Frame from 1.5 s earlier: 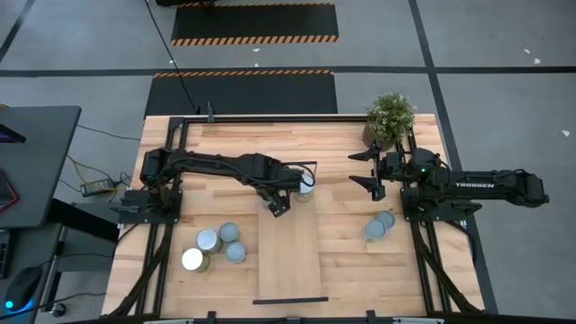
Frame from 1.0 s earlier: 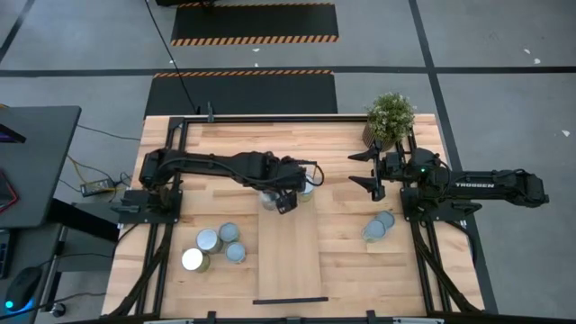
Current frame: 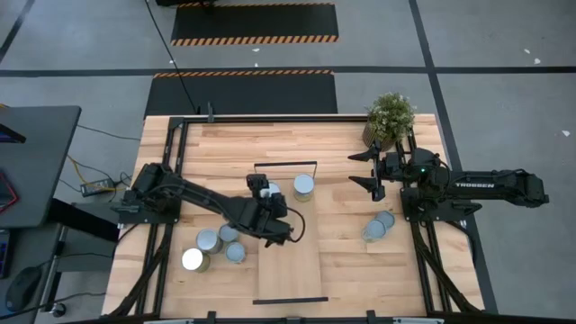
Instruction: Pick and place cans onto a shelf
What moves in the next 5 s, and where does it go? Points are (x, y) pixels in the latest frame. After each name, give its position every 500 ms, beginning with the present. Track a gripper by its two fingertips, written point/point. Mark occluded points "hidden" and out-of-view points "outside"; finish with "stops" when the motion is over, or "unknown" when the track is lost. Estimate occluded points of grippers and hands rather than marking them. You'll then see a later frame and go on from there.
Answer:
robot's left gripper: (266, 181)/(269, 202) (270, 174)/(273, 194) (270, 179)/(272, 201) (271, 175)/(274, 195) (278, 178)/(280, 199) (269, 181)/(267, 203) (269, 180)/(265, 202) (271, 182)/(270, 203) (266, 182)/(277, 200) stops

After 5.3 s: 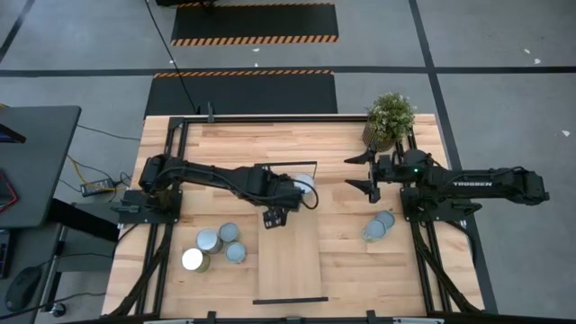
robot's left gripper: (270, 186)/(275, 208) (261, 186)/(267, 208) (259, 187)/(265, 209) (258, 187)/(264, 209) (258, 187)/(264, 209) (258, 187)/(264, 209) (259, 187)/(265, 209) (255, 193)/(261, 215) (231, 217)/(238, 239) (206, 228)/(219, 243) (175, 257)/(198, 273)
robot's right gripper: (344, 180)/(344, 161) (332, 186)/(333, 168) (318, 192)/(318, 174) (308, 196)/(308, 178) (314, 195)/(314, 177) (315, 197)/(315, 179) (313, 204)/(311, 185) (313, 202)/(311, 184) (325, 195)/(324, 177) stops

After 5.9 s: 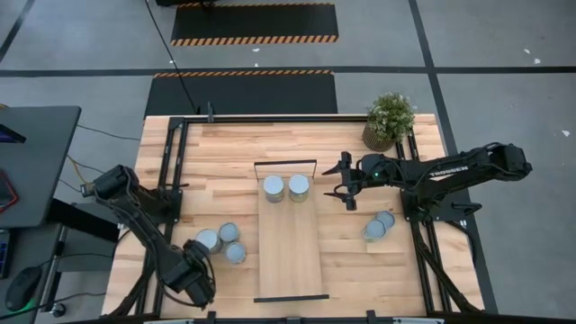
robot's left gripper: (172, 266)/(193, 282) (181, 257)/(201, 272) (179, 258)/(201, 268) (182, 258)/(199, 266) (187, 256)/(204, 266) (189, 256)/(205, 267) (201, 262)/(215, 275) (211, 263)/(228, 273) (214, 263)/(231, 269) stops

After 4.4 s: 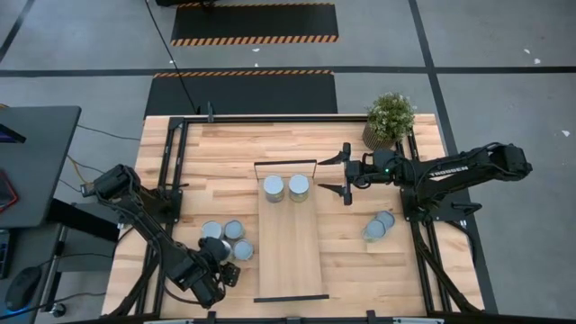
tall green can with shiny lid: (221, 252) (221, 252) (221, 252) (225, 250) (226, 249) (229, 247) (231, 247) (231, 248) (228, 254) (230, 258) (248, 255)
short silver can: (243, 250) (243, 250) (243, 250) (247, 249) (248, 249) (251, 248) (253, 248) stops
robot's left gripper: (215, 264)/(232, 271) (214, 264)/(234, 273) (212, 265)/(234, 269) (216, 254)/(238, 261) (216, 254)/(238, 259) (222, 249)/(243, 254) (222, 249)/(243, 254) (225, 249)/(244, 253) (226, 249)/(244, 253) (225, 261)/(242, 270) (246, 248)/(261, 260)

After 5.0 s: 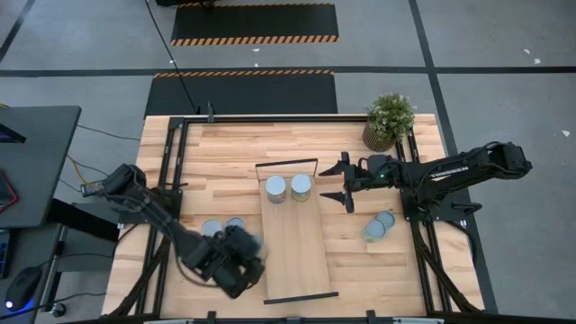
tall green can with shiny lid: (248, 255) (280, 230) (288, 226) (291, 225) (291, 225) (291, 225) (285, 220) stops
robot's left gripper: (246, 248)/(261, 260) (272, 224)/(285, 239) (282, 219)/(293, 238) (281, 220)/(292, 240) (275, 218)/(284, 241) (270, 223)/(281, 246) (274, 231)/(284, 255) (269, 223)/(277, 246) (270, 215)/(278, 238) (275, 216)/(283, 239) (275, 228)/(284, 252)
robot's right gripper: (320, 195)/(319, 176) (321, 198)/(319, 179) (323, 206)/(320, 186) (324, 211)/(320, 192) (323, 230)/(318, 211) (314, 246)/(306, 227) (301, 243)/(294, 224) (303, 242)/(296, 223) (301, 235)/(296, 216) stops

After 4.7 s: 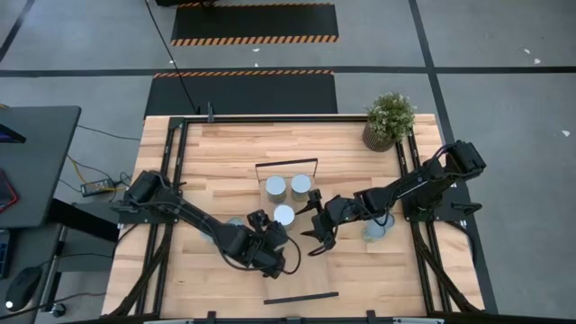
tall green can with shiny lid: (284, 218) (284, 219) (284, 219) (282, 216) (280, 213) (279, 209) stops
robot's left gripper: (275, 223)/(284, 246) (274, 228)/(283, 251) (274, 227)/(283, 251) (269, 223)/(279, 246) (279, 228)/(287, 252) (278, 218)/(287, 241) (269, 229)/(277, 253) (230, 224)/(242, 246) (217, 207)/(230, 226) (190, 234)/(206, 247) (195, 237)/(213, 252)

